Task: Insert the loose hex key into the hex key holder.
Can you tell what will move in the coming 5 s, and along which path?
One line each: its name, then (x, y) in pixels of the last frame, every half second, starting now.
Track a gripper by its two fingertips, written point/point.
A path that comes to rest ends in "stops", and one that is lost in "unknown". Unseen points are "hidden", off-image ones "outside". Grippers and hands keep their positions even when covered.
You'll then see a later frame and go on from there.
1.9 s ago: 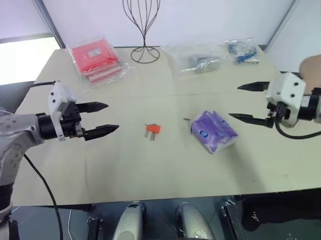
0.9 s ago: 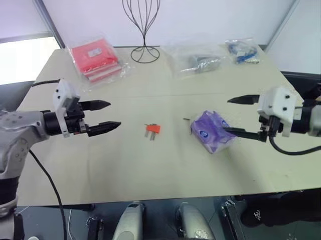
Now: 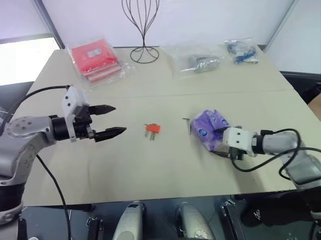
purple tissue pack: (213, 130) (228, 105) (294, 103) (300, 118) (298, 122) stops
orange hex key holder: (152, 130) (152, 130) (152, 130) (152, 130) (152, 130) (152, 130) (152, 130) (151, 129) (149, 128) (158, 108) (152, 92)
left gripper: (116, 109)/(126, 128) (116, 107)/(128, 127) (118, 109)/(130, 128) (118, 109)/(130, 129) (120, 110)/(131, 130) (122, 112)/(133, 131) (125, 113)/(135, 132) (122, 115)/(133, 134) (120, 116)/(131, 135) (125, 106)/(135, 123) (141, 85)/(150, 102)
right gripper: (215, 131)/(209, 151) (228, 106)/(223, 119) (288, 101)/(283, 113) (299, 107)/(289, 121) (268, 107)/(252, 120) (216, 114)/(206, 129) (165, 121)/(159, 139) (160, 121)/(156, 135) (154, 123)/(153, 131) (164, 101)/(163, 111) (159, 85)/(159, 96)

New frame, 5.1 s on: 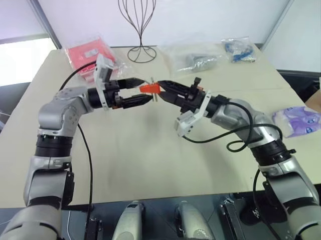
metal hex key: hidden hidden hidden hidden (188, 125) (188, 125) (188, 125) (188, 125) (187, 119) (186, 109) (172, 91)
left gripper: (145, 81)/(153, 97) (146, 80)/(154, 94) (147, 77)/(154, 91) (150, 80)/(153, 87) (152, 82)/(154, 86) (151, 85)/(153, 89) (148, 84)/(149, 88) (145, 87)/(147, 90) stops
right gripper: (157, 82)/(158, 94) (156, 81)/(157, 93) (156, 81)/(156, 93) (157, 79)/(157, 91) (159, 76)/(158, 91) (167, 69)/(163, 93) (195, 71)/(184, 94) (184, 102)/(181, 120) (182, 106)/(182, 117) (181, 101)/(183, 105) (168, 84)/(169, 88)

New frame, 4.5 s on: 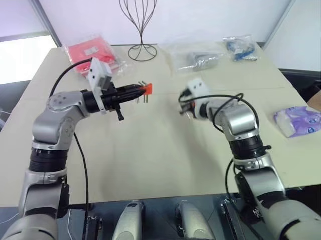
orange hex key holder: (144, 91) (145, 89) (146, 88) (146, 86) (146, 86) (146, 86) (147, 85) (147, 84) (147, 81) (147, 77) (158, 92)
metal hex key: (186, 109) (172, 91) (158, 74) (150, 64) (151, 62) (149, 62) (149, 62) (150, 61) (151, 68) (152, 75) (163, 92)
left gripper: (144, 87)/(146, 91) (145, 85)/(147, 89) (146, 84)/(148, 88) (145, 82)/(147, 86) (145, 82)/(147, 86) (146, 82)/(148, 86) (147, 80)/(149, 85) (147, 79)/(149, 83) (147, 76)/(149, 80) (146, 73)/(149, 76) (157, 88)/(159, 91)
right gripper: (181, 101)/(183, 105) (168, 84)/(169, 88) (156, 67)/(155, 71) (149, 57)/(147, 60) (150, 55)/(149, 58) (148, 56)/(147, 58) (148, 56)/(146, 58) (149, 53)/(147, 56) (156, 68)/(149, 76) (163, 82)/(150, 96) (194, 101)/(180, 116)

